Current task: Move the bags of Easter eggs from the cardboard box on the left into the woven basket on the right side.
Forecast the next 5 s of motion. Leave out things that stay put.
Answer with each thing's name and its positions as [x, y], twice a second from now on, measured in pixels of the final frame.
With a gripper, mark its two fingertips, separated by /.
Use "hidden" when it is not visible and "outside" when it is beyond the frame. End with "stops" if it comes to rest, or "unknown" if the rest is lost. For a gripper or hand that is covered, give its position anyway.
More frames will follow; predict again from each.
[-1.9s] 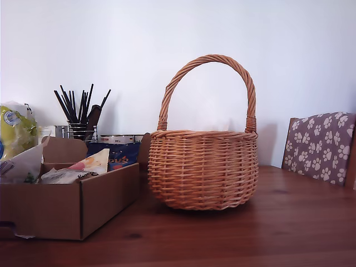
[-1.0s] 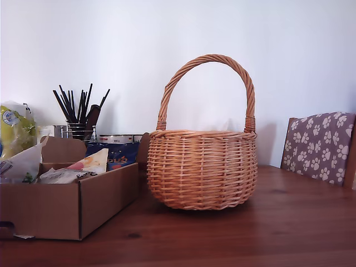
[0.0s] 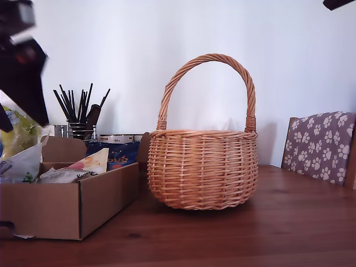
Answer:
white and green candy bag: [21, 170] [20, 171] [21, 172] [49, 122] [103, 70] [185, 51] [205, 78] hidden hidden hidden hidden
left gripper: [46, 125]/[9, 131] [33, 186]/[1, 189] [23, 198]/[14, 199] [52, 129]/[44, 132] [107, 61]/[97, 70] [189, 46]/[178, 61] [219, 76]/[201, 87] [217, 67]/[195, 79] [155, 61]/[149, 66] [73, 82]/[68, 86] [73, 133]/[59, 134]
right gripper: [324, 3]/[330, 10] [321, 0]/[327, 6] [321, 1]/[328, 8] [321, 1]/[328, 7] [320, 0]/[326, 6] [318, 0]/[324, 3] stops

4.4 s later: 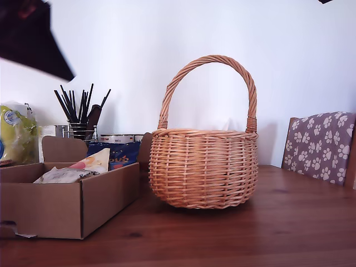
white and green candy bag: [63, 180] [63, 180] [63, 180] [65, 184] [55, 169] [99, 139] [181, 106] hidden hidden hidden hidden
left gripper: [73, 77]/[69, 81] [73, 128]/[60, 130] [73, 179]/[50, 178] [72, 209]/[53, 208] [58, 174]/[50, 174] [102, 115]/[94, 118] [180, 53]/[170, 61] [190, 91]/[179, 96] [144, 80]/[138, 83] [92, 93]/[88, 96] [69, 141]/[63, 142]
right gripper: [318, 0]/[323, 3] [317, 0]/[323, 4] [317, 0]/[322, 4] [316, 0]/[322, 4] [316, 0]/[321, 4] [316, 0]/[321, 4] [316, 0]/[321, 4] [316, 0]/[321, 4] [316, 0]/[321, 5] [311, 5]/[317, 11] [307, 10]/[314, 17]

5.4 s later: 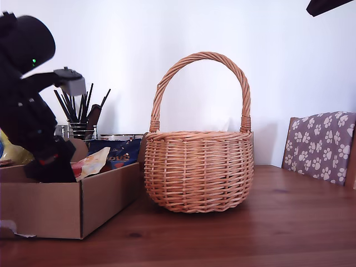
red and cream candy bag: [78, 172] [71, 169] [56, 164] [58, 170] [42, 170] [39, 99] [115, 66] [171, 83] [188, 117] [191, 131] [192, 133]
blue Terry's mini eggs bag: [111, 165] [111, 165] [96, 166] stops
cardboard box: [66, 190] [66, 190] [49, 190] stops
woven basket: [199, 152] [199, 152] [199, 152] [199, 152] [199, 152] [199, 152] [199, 152] [199, 152] [194, 151] stops
left gripper: [79, 192]/[70, 188] [79, 172]/[72, 169] [61, 169]/[40, 164] [66, 192]/[46, 189] [50, 179]/[40, 177] [48, 97]/[39, 95] [122, 60]/[107, 63] [175, 76]/[158, 81] [191, 109]/[176, 112] [198, 118]/[183, 121] [187, 94]/[173, 99]

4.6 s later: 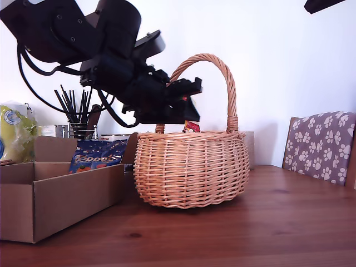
blue Terry's mini eggs bag: [95, 166] [95, 166] [95, 166] [95, 166] [95, 166] [95, 166] [96, 167] [99, 168] [99, 170] [93, 175] [86, 163]
cardboard box: [49, 190] [49, 190] [49, 190] [49, 190] [49, 190] [49, 190] [49, 192] [52, 196] [57, 200] [59, 202] [60, 202]
left gripper: [199, 119]/[184, 122] [184, 88]/[170, 93] [170, 57]/[155, 64] [105, 82]/[100, 84] [70, 101]/[66, 103] [86, 137]/[82, 138] [89, 146]/[82, 150] [91, 152]/[79, 162] [96, 156]/[84, 165] [107, 168]/[93, 169] [106, 156]/[94, 152]

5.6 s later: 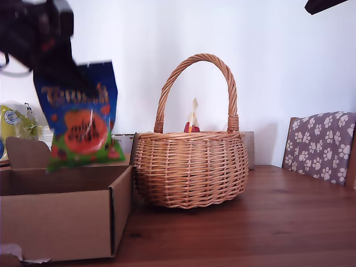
blue Terry's mini eggs bag: [81, 116] [72, 151] [62, 186] [62, 186] [62, 186] [62, 186] [62, 186] [62, 186] [63, 187] [64, 189] [67, 166]
left gripper: [97, 95]/[86, 93] [77, 110]/[70, 108] [57, 124]/[54, 123] [42, 109]/[37, 110] [33, 83]/[29, 86] [42, 71]/[37, 75] [47, 123]/[55, 112] [52, 175]/[73, 150] [58, 207]/[82, 178] [65, 208]/[79, 192] [70, 180]/[77, 173]

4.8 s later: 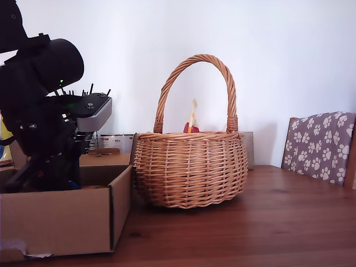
red and cream candy bag: [192, 135] [192, 135] [192, 135] [192, 135] [193, 135] [203, 138] [210, 141] stops
blue Terry's mini eggs bag: [64, 190] [70, 142] [73, 99] [128, 92] [167, 96] [179, 116] [182, 127] stops
cardboard box: [61, 199] [67, 197] [71, 196] [71, 196] [71, 196] [69, 197] stops
left gripper: [68, 209]/[77, 199] [72, 151]/[78, 147] [89, 100]/[90, 95] [143, 88]/[144, 83] [179, 91]/[181, 86] [188, 122]/[192, 116] [191, 120]/[192, 117] [164, 88]/[161, 89] [104, 67]/[100, 70] [40, 58]/[37, 62] outside
right gripper: outside outside outside outside outside outside outside outside [333, 31]/[335, 36] [336, 28]/[339, 33] [353, 6]/[355, 12]

